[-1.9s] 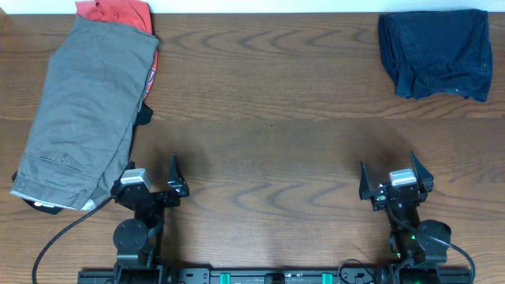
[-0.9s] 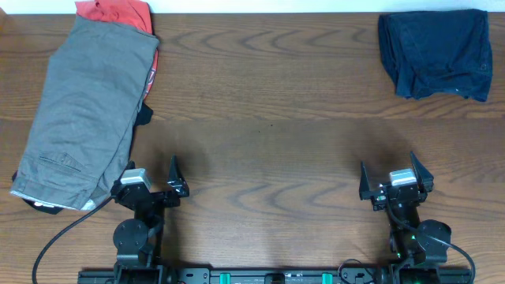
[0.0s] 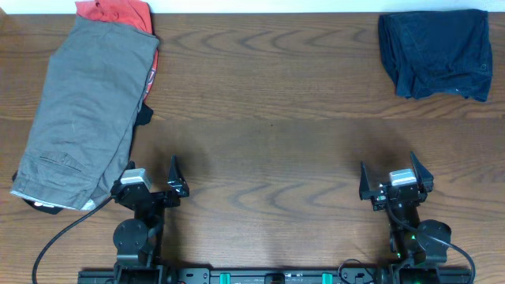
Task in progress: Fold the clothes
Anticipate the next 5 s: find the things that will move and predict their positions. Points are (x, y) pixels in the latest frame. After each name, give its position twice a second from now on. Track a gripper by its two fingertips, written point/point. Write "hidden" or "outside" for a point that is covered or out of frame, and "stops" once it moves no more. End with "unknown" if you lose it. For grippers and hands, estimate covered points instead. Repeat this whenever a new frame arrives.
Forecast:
robot's left gripper: (135, 162)/(175, 157) (135, 162)/(175, 157) (135, 162)/(175, 157) (134, 162)/(174, 157) (131, 157)/(172, 151) (124, 134)/(169, 129) (127, 100)/(173, 103) (140, 82)/(180, 91) (104, 94)/(140, 100) (116, 101)/(144, 107) (119, 96)/(139, 100)
robot's right gripper: (362, 162)/(407, 152) (367, 161)/(413, 153) (369, 160)/(415, 154) (367, 159)/(413, 151) (366, 159)/(413, 149) (366, 144)/(414, 131) (353, 105)/(394, 87) (335, 97)/(364, 81) (332, 100)/(349, 91) (335, 100)/(347, 94) (337, 100)/(347, 95)

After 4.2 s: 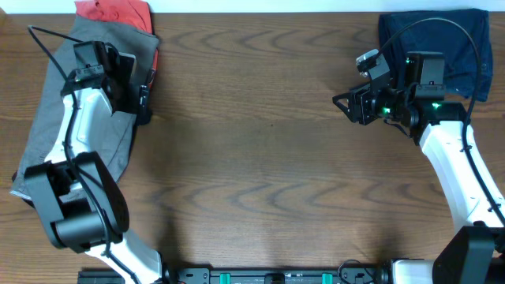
robot's left gripper: (109, 94)/(142, 100) (118, 100)/(142, 105) (122, 96)/(135, 99) (122, 96)/(135, 99) (127, 95)/(141, 97) (129, 94)/(137, 95) (131, 94)/(133, 94) (128, 97)/(135, 98) (122, 97)/(129, 98) (124, 99)/(126, 99) (124, 90)/(125, 90)

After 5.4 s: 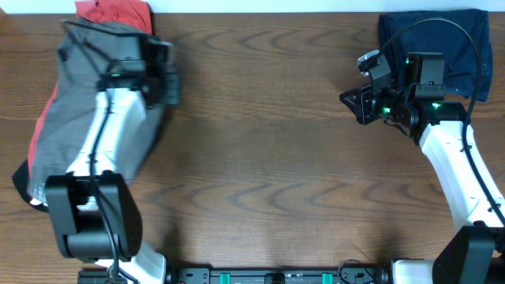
gray shorts: (99, 114) (191, 126) (215, 127) (216, 127) (216, 127) (216, 127) (216, 127) (219, 126) (230, 118) (254, 108) (259, 107)
robot's left gripper: (179, 87)/(179, 87) (288, 95)/(289, 96) (313, 103)/(327, 110) (258, 80)/(287, 88) (221, 93)/(252, 100) (215, 93)/(247, 100) (215, 94)/(247, 101) (215, 94)/(247, 101) (214, 93)/(247, 100) (213, 92)/(246, 98) (209, 88)/(241, 96)
robot's right gripper: (341, 96)/(344, 95) (383, 82)/(386, 82) (406, 78)/(416, 78) (388, 85)/(409, 86) (367, 80)/(388, 96) (335, 77)/(350, 95) (303, 89)/(316, 103) (304, 93)/(304, 93) (345, 55)/(345, 55) (367, 39)/(367, 39) (352, 45)/(384, 50)

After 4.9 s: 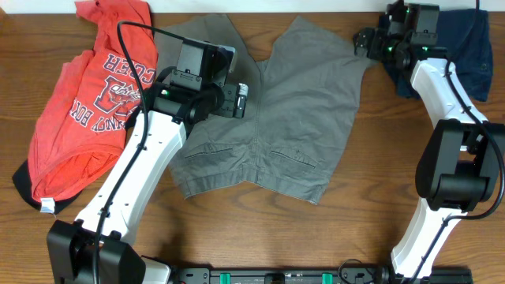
gray shorts: (259, 107) (259, 107) (259, 107) (259, 107) (259, 107) (271, 112) (292, 119) (301, 122) (301, 122) (290, 130) (265, 143)
robot's left gripper: (213, 89)/(245, 97) (167, 83)/(201, 85) (142, 84)/(179, 83) (140, 86)/(180, 85) (141, 88)/(180, 86) (143, 91)/(182, 89) (147, 85)/(185, 84) (163, 98)/(196, 97) (181, 99)/(184, 99) (168, 129)/(169, 129) (136, 152)/(137, 152)
robot's right gripper: (355, 39)/(387, 44) (313, 84)/(345, 87) (280, 125)/(315, 124) (275, 160)/(310, 157) (281, 180)/(316, 177) (314, 175)/(349, 181) (362, 134)/(395, 148) (346, 90)/(376, 94) (355, 91)/(366, 93) (358, 90)/(366, 90) (344, 87)/(351, 87)

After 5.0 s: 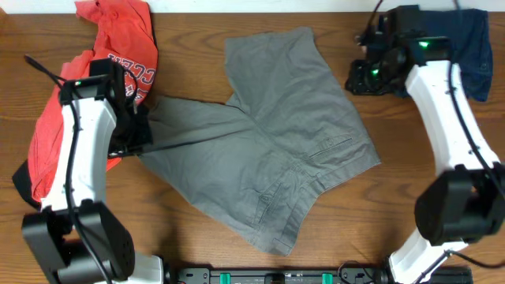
gray shorts: (265, 143) (262, 144) (262, 144) (262, 143) (268, 130) (275, 117) (271, 118) (271, 118) (271, 118) (270, 117) (264, 113)
robot's left gripper: (136, 152)/(137, 152) (120, 143)/(144, 137) (133, 91)/(159, 87) (171, 62)/(197, 68) (180, 69)/(204, 75) (196, 57)/(221, 64) (193, 84)/(217, 85) (164, 97)/(190, 94) (167, 110)/(192, 107) (179, 104)/(179, 103) (166, 82)/(167, 82)
robot's right gripper: (344, 87)/(351, 87) (323, 110)/(346, 111) (302, 156)/(327, 157) (326, 162)/(352, 164) (347, 116)/(369, 118) (345, 93)/(380, 92) (325, 87)/(362, 82) (320, 94)/(357, 88) (318, 94)/(350, 89) stops

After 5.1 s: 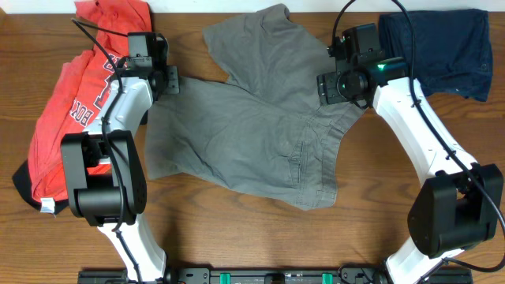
gray shorts: (263, 113) (264, 114) (264, 114) (278, 122) (297, 129) (297, 130) (297, 130) (297, 130) (296, 131) (287, 136) (282, 140)
robot's left gripper: (159, 79)/(170, 79) (136, 83)/(172, 84) (128, 97)/(167, 96) (130, 92)/(169, 91) (143, 86)/(181, 86) (176, 61)/(207, 56) (200, 68)/(223, 59) (210, 71)/(223, 67) (208, 75)/(208, 75) (182, 93)/(189, 92) (173, 126)/(188, 124)
robot's right gripper: (319, 91)/(347, 86) (297, 135)/(315, 132) (291, 198)/(307, 196) (321, 207)/(338, 211) (366, 194)/(384, 203) (363, 118)/(387, 124) (361, 118)/(383, 122) (362, 118)/(383, 122) (363, 118)/(383, 122) (361, 114)/(381, 118) (358, 118)/(379, 122)

